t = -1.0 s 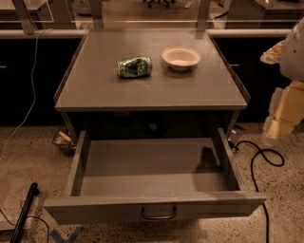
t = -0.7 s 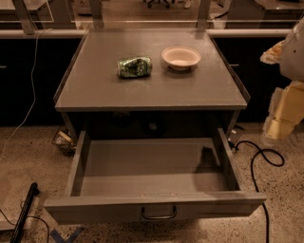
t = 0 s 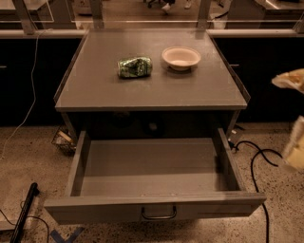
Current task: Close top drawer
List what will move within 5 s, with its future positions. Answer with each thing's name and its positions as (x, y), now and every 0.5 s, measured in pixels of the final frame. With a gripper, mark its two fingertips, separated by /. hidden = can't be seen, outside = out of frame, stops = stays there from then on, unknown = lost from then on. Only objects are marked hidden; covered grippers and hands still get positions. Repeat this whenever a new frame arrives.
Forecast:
gray drawer with metal handle: (155, 176) (155, 176) (155, 176) (155, 176) (155, 176) (155, 176) (155, 176) (155, 176) (155, 175) (154, 167) (154, 162)
white robot gripper with yellow fingers: (273, 81)/(284, 168) (284, 124)/(301, 210) (273, 158)/(293, 241) (258, 173)/(273, 241) (244, 189)/(254, 241) (230, 200)/(235, 239) (216, 204)/(219, 229) (203, 208)/(203, 219) (199, 208)/(199, 214) (200, 188)/(197, 232) (195, 179)/(192, 220)

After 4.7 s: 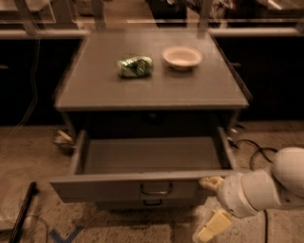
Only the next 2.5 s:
gray drawer with metal handle: (154, 164) (154, 160) (154, 156) (154, 154) (154, 150) (154, 146)
white robot gripper with yellow fingers: (200, 182)/(196, 239) (193, 177)/(190, 210) (186, 172)/(185, 182) (186, 166)/(184, 182) (188, 159)/(186, 189) (191, 149)/(188, 191)

